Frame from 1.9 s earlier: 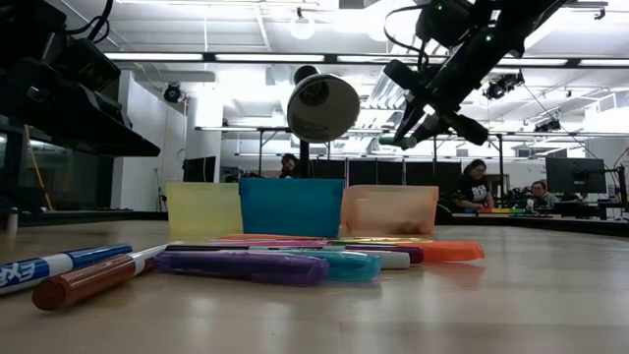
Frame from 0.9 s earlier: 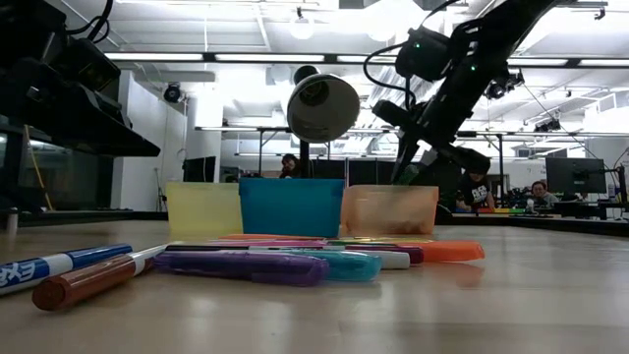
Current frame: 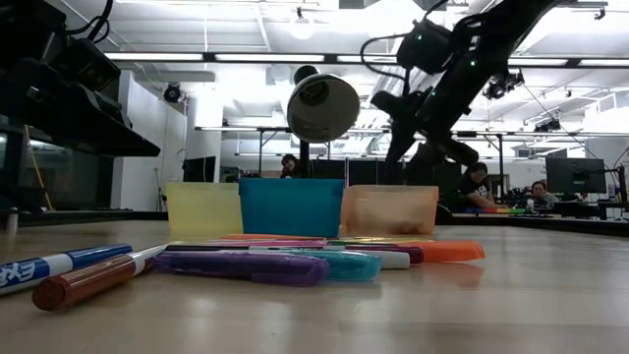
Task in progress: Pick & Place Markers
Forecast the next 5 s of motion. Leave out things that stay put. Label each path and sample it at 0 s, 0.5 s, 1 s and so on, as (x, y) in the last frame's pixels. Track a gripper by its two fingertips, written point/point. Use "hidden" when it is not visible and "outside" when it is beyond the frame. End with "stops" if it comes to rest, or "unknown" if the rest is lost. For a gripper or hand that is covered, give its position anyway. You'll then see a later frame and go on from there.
robot's right gripper: (387, 173)/(400, 180) (381, 133)/(392, 144) (391, 111)/(395, 124) (380, 202)/(380, 203) (381, 216)/(377, 214) (338, 141)/(336, 143) (346, 199)/(342, 194) (351, 226)/(347, 217) (346, 229)/(343, 219) (343, 243)/(340, 232) (348, 257)/(345, 249)

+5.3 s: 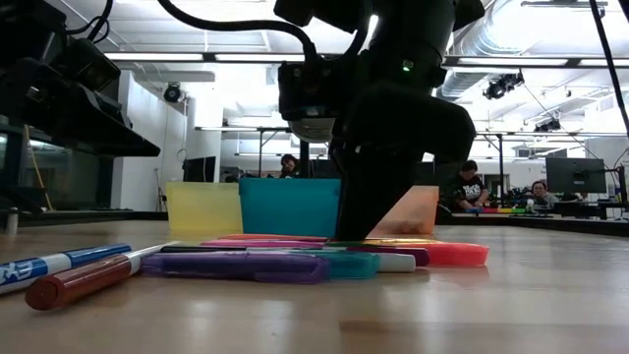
red permanent marker: (322, 243) (330, 243) (332, 235) (329, 221) (307, 184) (294, 162) (298, 165) (307, 168) (316, 171) hidden hidden
robot's right gripper: (351, 258)/(349, 256) (352, 254)/(351, 253) (348, 246)/(348, 245) (341, 224)/(341, 223) (306, 162)/(308, 162) (290, 163)/(292, 164) (294, 164)/(297, 165) (305, 168)/(308, 169) (316, 170)/(320, 172) (311, 168)/(324, 172) (267, 141)/(283, 149)

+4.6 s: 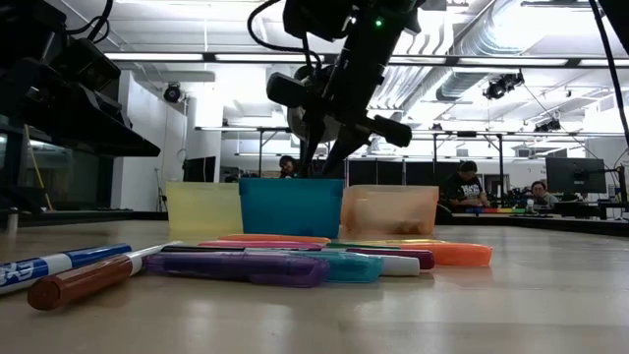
robot's right gripper: (308, 168)/(323, 173) (261, 136)/(277, 145) (262, 119)/(279, 131) (274, 142)/(285, 149) (280, 191)/(289, 189) (288, 220)/(298, 215) (292, 241)/(303, 235) (309, 253)/(319, 246) (315, 258)/(320, 254) (318, 265)/(323, 261) (333, 301)/(336, 297)

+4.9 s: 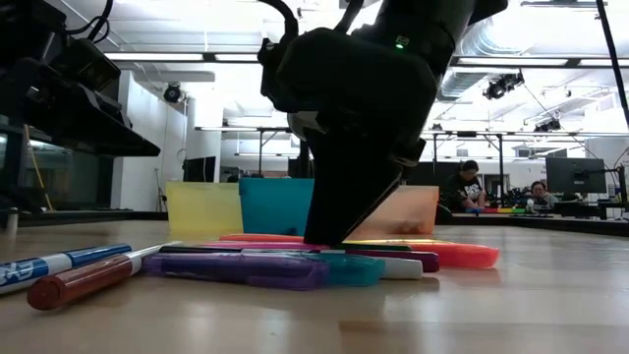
green-capped permanent marker: (313, 250) (313, 250) (313, 250) (308, 233) (297, 207) (291, 190) (304, 136) (339, 97) (332, 116) (307, 145) (303, 173)
robot's right gripper: (331, 300)/(335, 296) (335, 300)/(336, 298) (315, 276)/(317, 274) (306, 232)/(308, 232) (302, 213)/(303, 212) (289, 207)/(292, 207) (298, 119)/(301, 121) (339, 100)/(342, 101) (333, 113)/(336, 114) (301, 146)/(304, 147) (302, 173)/(306, 174)

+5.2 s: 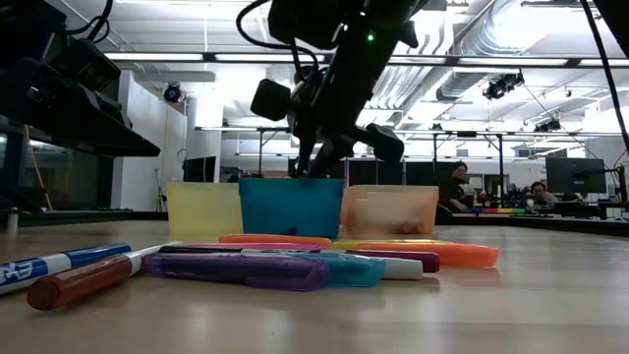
robot's right gripper: (303, 175)/(308, 177) (300, 174)/(310, 177) (290, 160)/(305, 164) (271, 133)/(286, 141) (270, 104)/(286, 116) (317, 100)/(326, 113) (347, 179)/(348, 183) (327, 223)/(331, 219) (348, 242)/(351, 235) (347, 265)/(351, 256) (337, 276)/(342, 267)

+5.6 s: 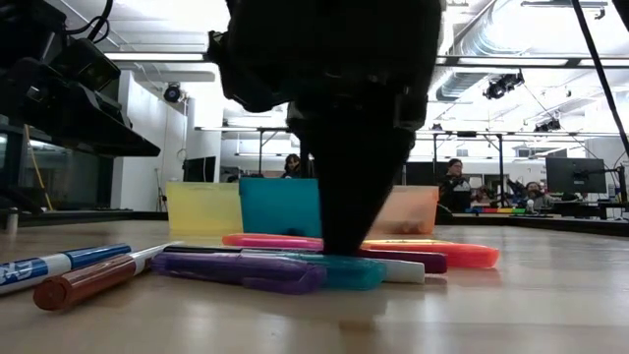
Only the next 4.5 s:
magenta-capped permanent marker: (340, 258) (347, 188) (354, 119) (346, 135) (340, 137) (333, 136) (326, 152) (319, 154) (319, 172) hidden
robot's right gripper: (348, 265)/(349, 263) (336, 157)/(339, 157) (356, 124)/(359, 125) (350, 140)/(353, 140) (346, 111)/(349, 112) (319, 122)/(321, 123) (323, 152)/(326, 154) (315, 151)/(318, 153) (315, 168)/(319, 171) (313, 169)/(320, 174)

